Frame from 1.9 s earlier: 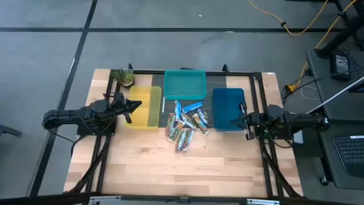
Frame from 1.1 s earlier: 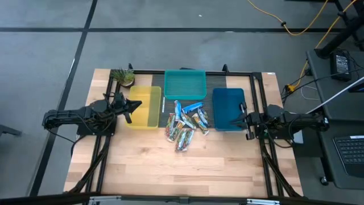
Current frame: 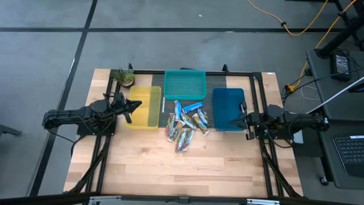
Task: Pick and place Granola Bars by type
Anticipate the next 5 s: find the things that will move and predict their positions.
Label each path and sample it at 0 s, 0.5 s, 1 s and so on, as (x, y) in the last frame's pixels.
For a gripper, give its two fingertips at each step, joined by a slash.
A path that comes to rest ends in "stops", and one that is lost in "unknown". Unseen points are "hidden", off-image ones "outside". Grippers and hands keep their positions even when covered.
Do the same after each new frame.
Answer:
orange granola bar: (200, 124) (200, 124) (200, 124) (200, 124) (200, 124) (200, 124) (200, 124) (200, 124) (200, 124) (204, 117) (211, 104)
robot's left gripper: (142, 102)/(142, 102) (142, 102)/(142, 102) (142, 102)/(142, 102) (140, 97)/(140, 97) (137, 92)/(137, 93) (137, 93)/(137, 93) (141, 101)/(141, 101) (142, 105)/(142, 105) stops
robot's right gripper: (230, 124)/(229, 122) (230, 124)/(229, 122) (229, 120)/(229, 119) (234, 106)/(234, 105) (232, 108)/(232, 107) (212, 115)/(213, 107) (191, 123)/(195, 115) (195, 123)/(201, 116) (196, 124)/(202, 117) (195, 118)/(197, 115) (192, 101)/(192, 101)

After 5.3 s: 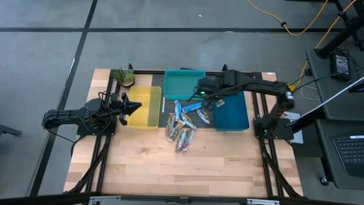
orange granola bar: (215, 97) (229, 106) (231, 114) (229, 114) stops
dark blue and white granola bar: (204, 116) (204, 116) (204, 116) (204, 116) (204, 116) (204, 116) (204, 116) (204, 116) (203, 115) (201, 108) (197, 96)
robot's right gripper: (213, 95)/(214, 95) (230, 107)/(231, 107) (230, 111)/(230, 111) (228, 111)/(231, 109) (211, 107)/(214, 103) (200, 117)/(204, 110) (198, 115)/(204, 107) (198, 115)/(203, 109) (200, 113)/(201, 113) (192, 99)/(193, 98) (191, 80)/(191, 79)

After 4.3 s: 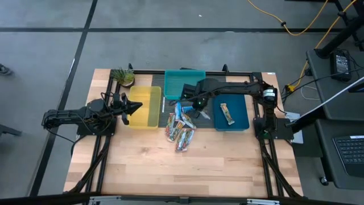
dark blue and white granola bar: (202, 112) (199, 101) (195, 89) (192, 77) (189, 85) (186, 89) (186, 89) hidden hidden hidden (186, 89)
robot's right gripper: (197, 108)/(198, 107) (189, 86)/(189, 85) (193, 68)/(193, 68) (187, 74)/(188, 73) (184, 82)/(184, 81) (183, 81)/(185, 76) (188, 96)/(189, 90) (186, 110)/(186, 105) (187, 115)/(187, 106) (184, 112)/(184, 104) (185, 115)/(185, 107)

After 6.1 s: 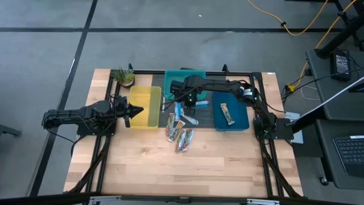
light blue granola bar: (197, 104) (189, 92) (194, 78) (197, 70) (191, 78) (187, 84) (187, 86) hidden (187, 86) stops
robot's right gripper: (189, 106)/(189, 105) (181, 92)/(181, 92) (187, 74)/(187, 74) (191, 66)/(191, 65) (185, 80)/(185, 80) (182, 83)/(184, 80) (182, 99)/(183, 95) (180, 114)/(179, 109) (181, 127)/(178, 118) (179, 131)/(174, 124) (182, 132)/(178, 126)

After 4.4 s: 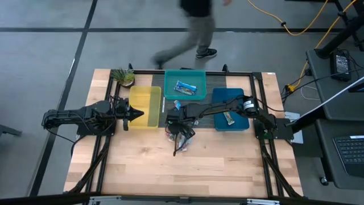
orange granola bar: (176, 131) (176, 131) (175, 130) (173, 116) (192, 99) (223, 89) (232, 94) (232, 101) (231, 104) stops
red and green granola bar: (170, 125) (170, 125) (169, 125) (164, 117) (168, 123) stops
robot's right gripper: (180, 131)/(175, 124) (183, 132)/(178, 125) (178, 128)/(177, 126) (173, 107)/(173, 105) (196, 100)/(197, 98) (228, 94)/(230, 92) (242, 100)/(244, 99) (236, 107)/(237, 105) (236, 105)/(238, 104) (226, 104)/(229, 98) (201, 97)/(201, 90)

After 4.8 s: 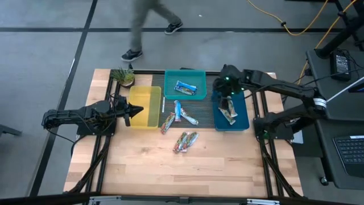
white and blue granola bar: (189, 117) (189, 117) (189, 117) (190, 117) (191, 118) (189, 112) (191, 103) (210, 96) (234, 93) (233, 99) (226, 107)
robot's right gripper: (212, 99)/(213, 92) (192, 105)/(192, 98) (191, 119)/(193, 112) (189, 124)/(193, 115) (191, 121)/(193, 117) (191, 115)/(192, 114) (188, 105)/(189, 104) (205, 95)/(206, 93) (237, 100)/(238, 99) (234, 99)/(235, 98) (226, 112)/(228, 111)

